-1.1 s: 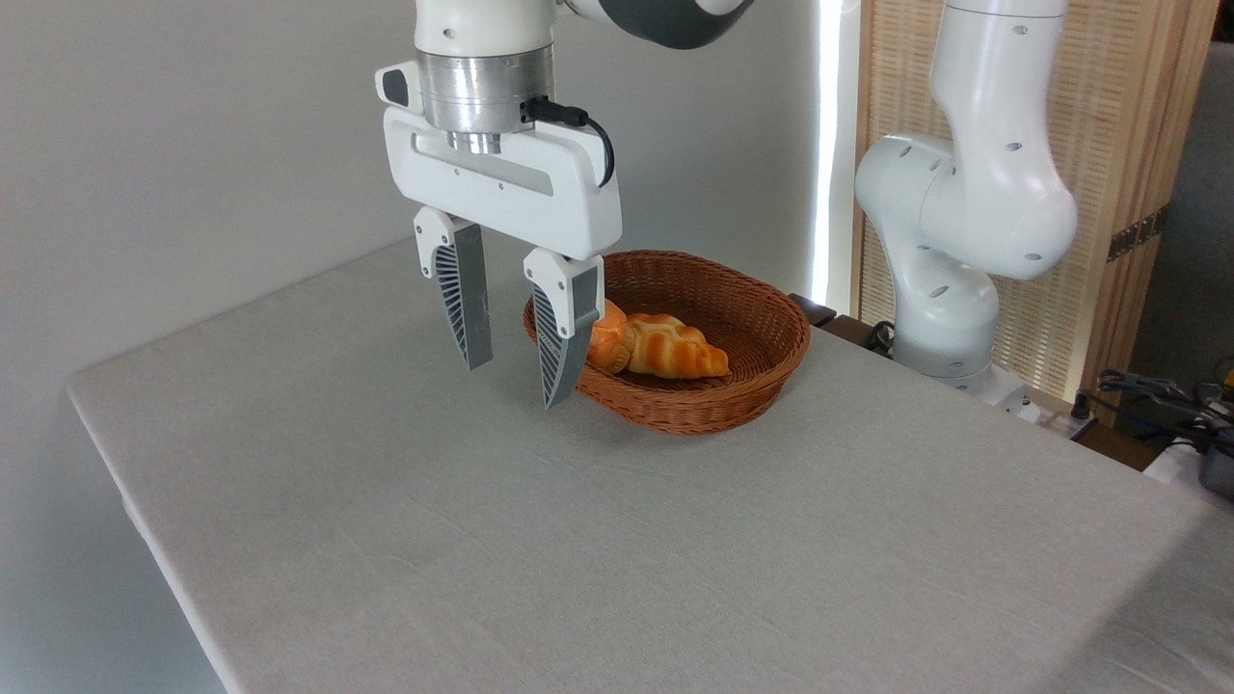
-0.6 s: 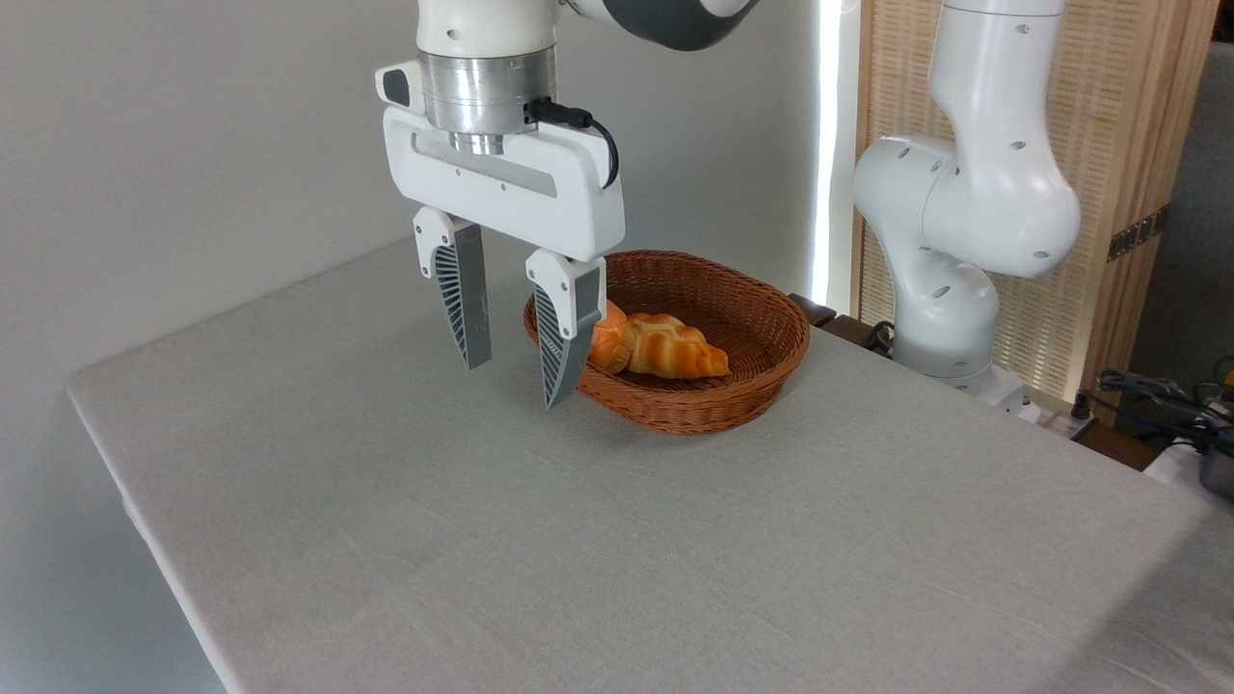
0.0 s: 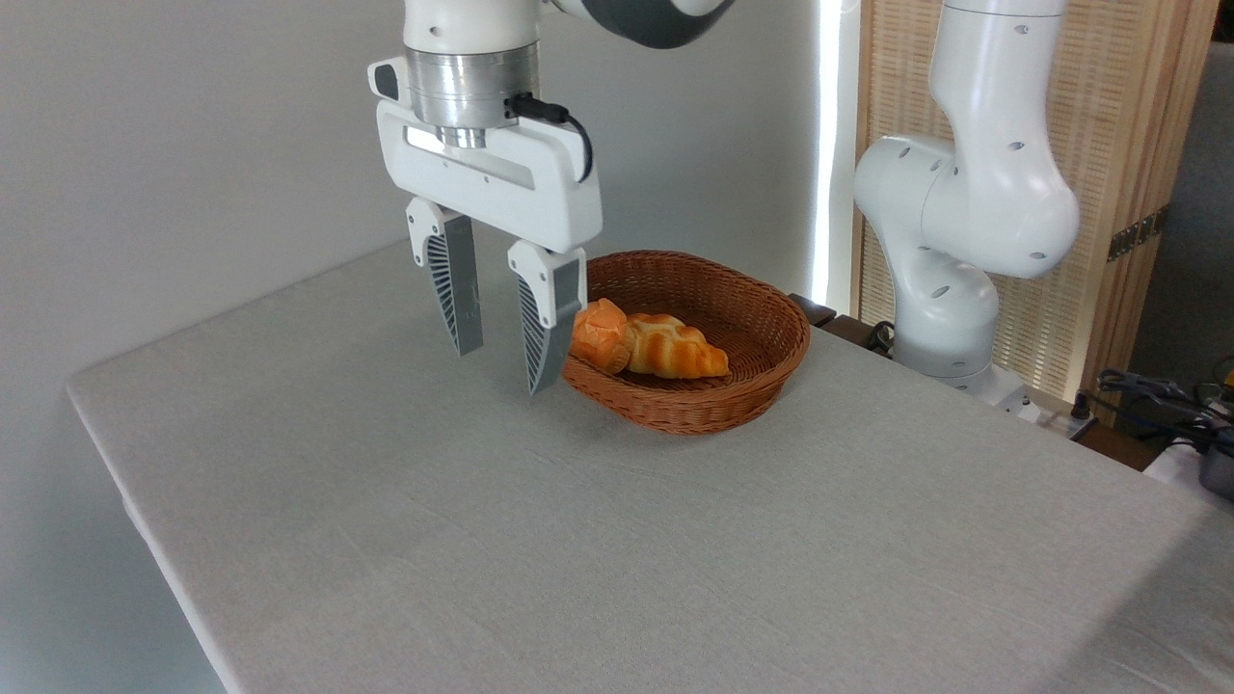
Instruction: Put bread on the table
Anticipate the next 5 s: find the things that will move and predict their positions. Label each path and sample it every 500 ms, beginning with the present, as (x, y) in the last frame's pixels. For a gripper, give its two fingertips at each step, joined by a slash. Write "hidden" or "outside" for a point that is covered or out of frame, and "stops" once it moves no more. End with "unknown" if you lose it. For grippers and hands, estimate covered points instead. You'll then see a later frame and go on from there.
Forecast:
orange muffin-shaped bread: (596, 337) (596, 337) (596, 337) (596, 337) (596, 337) (596, 337) (596, 337) (597, 337) (599, 337) (574, 330) (542, 320)
robot gripper: (465, 355)/(534, 399) (530, 310)/(558, 359) (596, 266)/(582, 318) (604, 277)/(583, 327) (612, 289)/(584, 336) (611, 296)/(584, 341) (610, 299)/(586, 338) (609, 303)/(593, 330) (608, 308)/(600, 322) (583, 300)/(578, 312) (554, 289)/(548, 301)

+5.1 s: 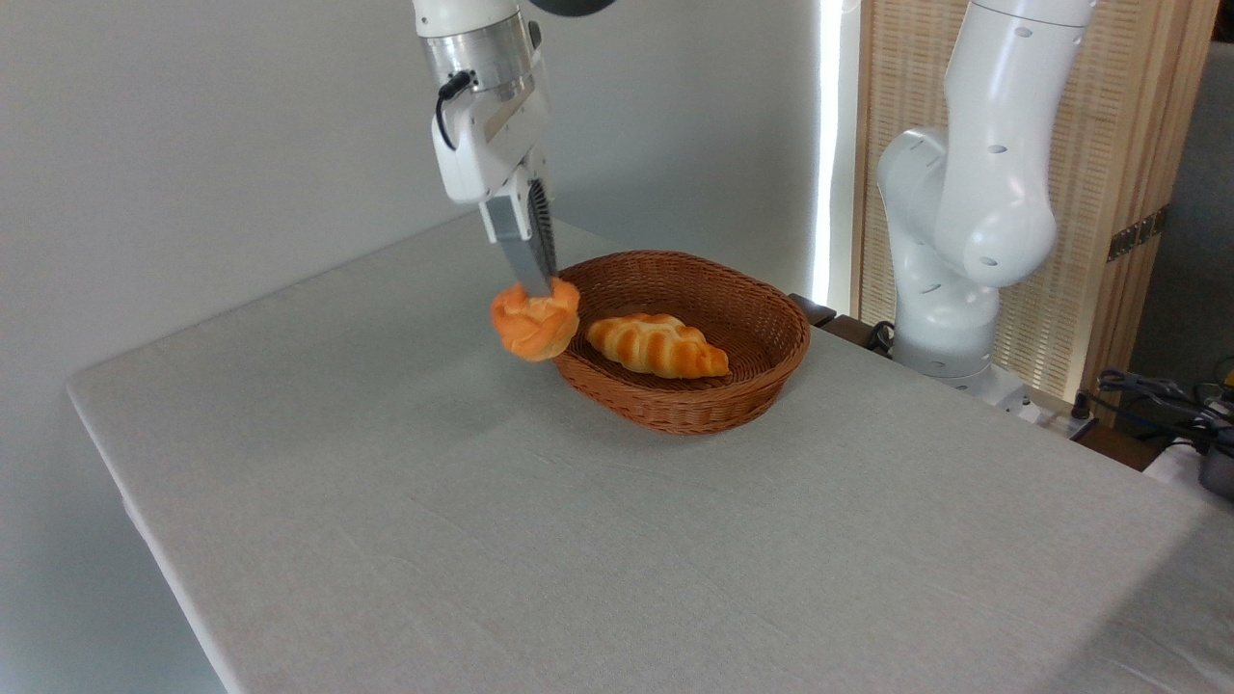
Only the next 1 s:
orange muffin-shaped bread: (536, 318) (497, 381) (517, 397)
robot gripper: (548, 287)/(542, 299) (506, 343)/(498, 362) (499, 334)/(490, 380)

